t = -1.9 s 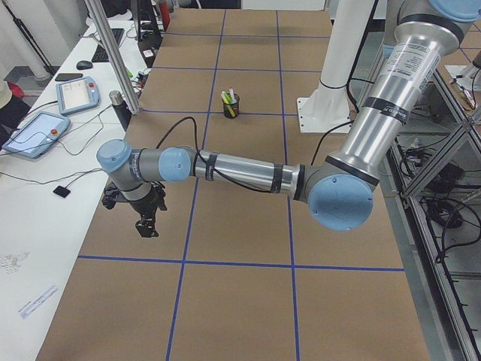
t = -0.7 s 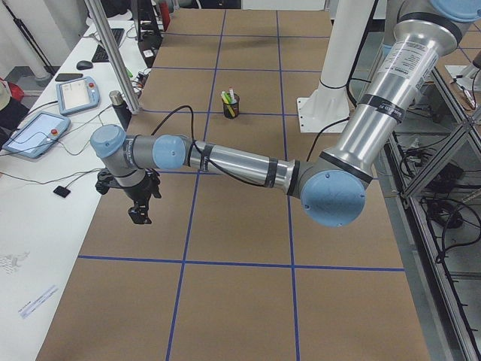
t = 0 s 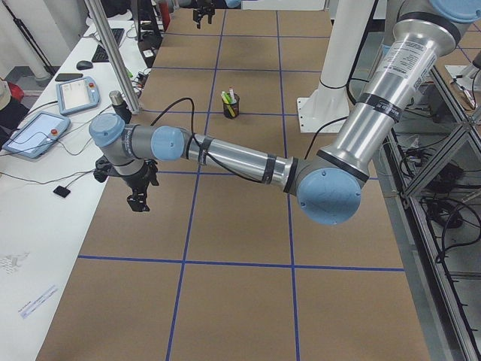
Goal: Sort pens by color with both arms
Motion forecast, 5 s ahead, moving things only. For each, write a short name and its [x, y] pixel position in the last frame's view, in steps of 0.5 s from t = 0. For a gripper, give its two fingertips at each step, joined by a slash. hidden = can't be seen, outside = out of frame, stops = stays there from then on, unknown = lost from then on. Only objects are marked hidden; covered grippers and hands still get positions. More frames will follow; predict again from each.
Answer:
robot's left gripper: [148, 210]/[156, 187] [147, 205]/[156, 182] [150, 195]/[158, 172] [164, 174]/[169, 154] [177, 157]/[180, 139] [186, 147]/[187, 129] [192, 141]/[193, 124] [194, 139]/[195, 122] stops
robot's right gripper: [199, 29]/[209, 24] [200, 48]/[213, 45] [205, 71]/[220, 66] [219, 86]/[232, 79] [223, 93]/[235, 87] [225, 99]/[234, 94] [233, 105]/[242, 99] [237, 106]/[243, 102] [234, 105]/[240, 101] [231, 103]/[238, 99] [228, 102]/[234, 98]

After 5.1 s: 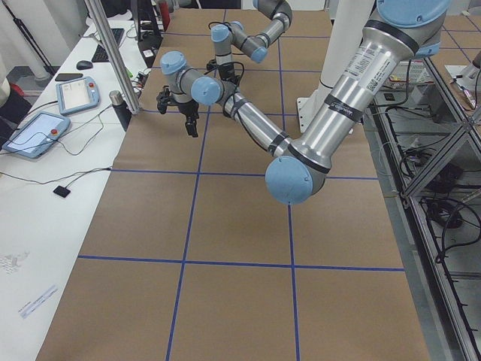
robot's left gripper: [196, 137]/[197, 119] [196, 137]/[197, 119] [196, 136]/[197, 119] [196, 137]/[197, 120] [196, 137]/[197, 120] [196, 136]/[197, 119] [196, 136]/[197, 119] [196, 135]/[197, 118] [196, 125]/[196, 109] [200, 110]/[199, 94] [204, 100]/[202, 84]
robot's right gripper: [228, 102]/[234, 98] [228, 102]/[233, 99] [230, 102]/[232, 100] [228, 102]/[234, 98] [230, 103]/[235, 100] [231, 103]/[235, 100] [232, 102]/[234, 101] [232, 101]/[234, 100] [228, 93]/[231, 92] [229, 88]/[232, 87] [231, 76]/[233, 75]

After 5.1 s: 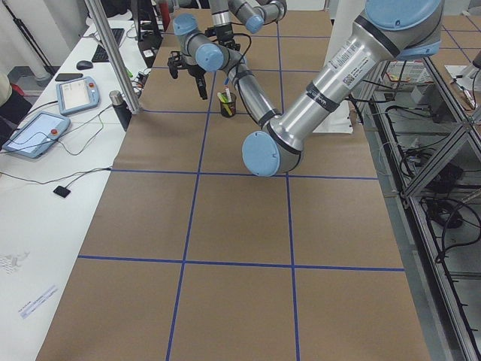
blue pen: [228, 74] hidden hidden hidden [194, 74] [197, 78] [200, 83] [203, 87] stops
robot's left gripper: [205, 99]/[203, 83] [211, 92]/[207, 78] [220, 89]/[214, 77] [229, 85]/[219, 76] [236, 85]/[222, 79] [238, 89]/[222, 84] [238, 90]/[223, 85] [236, 91]/[222, 87] [232, 91]/[221, 88] [230, 92]/[221, 89] [227, 91]/[223, 90]
robot's right gripper: [230, 70]/[233, 69] [221, 51]/[223, 50] [217, 51]/[217, 50] [204, 56]/[205, 54] [201, 69]/[202, 68] [207, 80]/[207, 78] [211, 83]/[211, 81] [211, 83]/[212, 81] [206, 76]/[209, 69] [199, 61]/[204, 55] [200, 57]/[207, 52]

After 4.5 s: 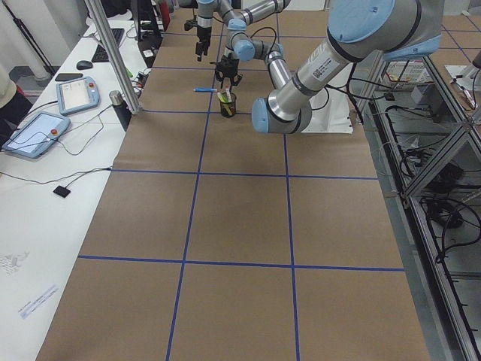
white marker with red cap: [229, 100] [227, 100] [225, 98] [226, 93] [226, 88] [219, 79] [213, 69] [208, 65] [203, 72] [199, 79] [196, 85]
robot's left gripper: [230, 92]/[221, 89] [228, 91]/[223, 90] [227, 90]/[224, 89] [227, 86]/[224, 85] [229, 78]/[226, 77] [232, 68]/[229, 67] [225, 58]/[222, 56] [213, 57]/[211, 54] [203, 61]/[202, 58] [199, 75]/[198, 72] [205, 82]/[204, 79]

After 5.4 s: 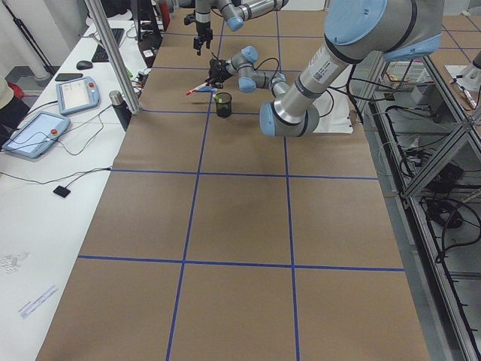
robot's left gripper: [207, 86]/[206, 83] [209, 86]/[208, 76] [212, 74]/[212, 58] [206, 76]/[204, 59] [208, 98]/[207, 81] [206, 122]/[206, 106] [208, 136]/[209, 120] [207, 146]/[210, 131] [202, 160]/[207, 144] [194, 183]/[201, 165] [183, 202]/[191, 182]
robot's right gripper: [199, 55]/[207, 49] [199, 55]/[207, 49] [199, 55]/[207, 49] [199, 57]/[208, 51] [204, 73]/[216, 67] [215, 84]/[227, 77] [218, 85]/[231, 77] [208, 80]/[222, 73] [202, 87]/[216, 80] [208, 97]/[221, 90] [212, 97]/[224, 90]

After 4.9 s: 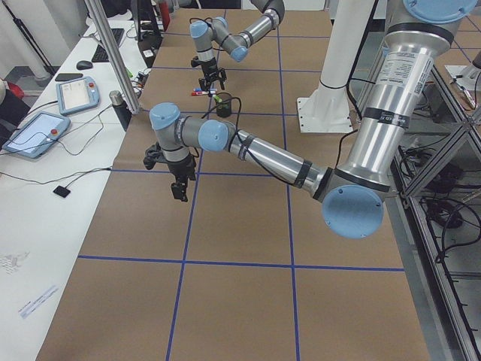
robot's left gripper: [185, 201]/[193, 181] [179, 192]/[186, 171] [177, 183]/[184, 162] [174, 166]/[178, 147] [176, 156]/[179, 137] [176, 154]/[179, 134] [178, 150]/[181, 131] [192, 135]/[192, 116] [210, 122]/[207, 103] [228, 112]/[224, 95] [240, 106]/[236, 91]
robot's right gripper: [211, 97]/[223, 91] [214, 98]/[225, 90] [215, 98]/[224, 92] [216, 97]/[225, 92] [215, 97]/[224, 91] [217, 95]/[224, 90] [219, 94]/[224, 90] [220, 93]/[224, 90] [221, 92]/[224, 91] [222, 87]/[224, 85] [220, 72]/[223, 70]

